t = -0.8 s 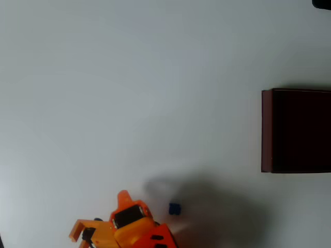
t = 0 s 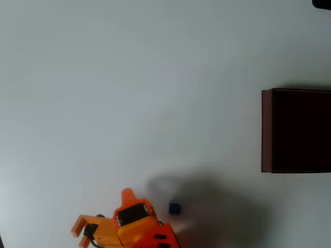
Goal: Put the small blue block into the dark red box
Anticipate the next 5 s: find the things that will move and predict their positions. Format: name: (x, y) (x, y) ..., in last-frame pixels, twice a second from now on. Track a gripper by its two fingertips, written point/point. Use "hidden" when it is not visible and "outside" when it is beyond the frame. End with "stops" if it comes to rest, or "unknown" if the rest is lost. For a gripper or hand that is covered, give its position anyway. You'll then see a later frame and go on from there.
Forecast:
orange robot gripper: (127, 189)/(129, 193) (116, 196)/(118, 200) (110, 198)/(112, 204) (167, 209)/(153, 215) (190, 217)/(168, 221) (189, 218)/(166, 218) (188, 212)/(165, 212) (188, 212)/(165, 211) (187, 211)/(165, 210) (184, 210)/(167, 209) (182, 210)/(169, 208)

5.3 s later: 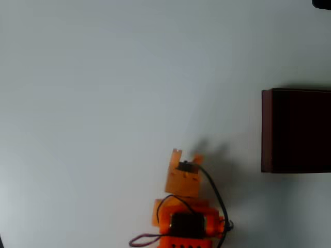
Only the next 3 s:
orange robot gripper: (181, 209)/(170, 208) (191, 207)/(180, 206) (236, 190)/(225, 191) (299, 162)/(287, 166) (313, 139)/(295, 149) (237, 152)/(225, 162) (154, 175)/(152, 181)

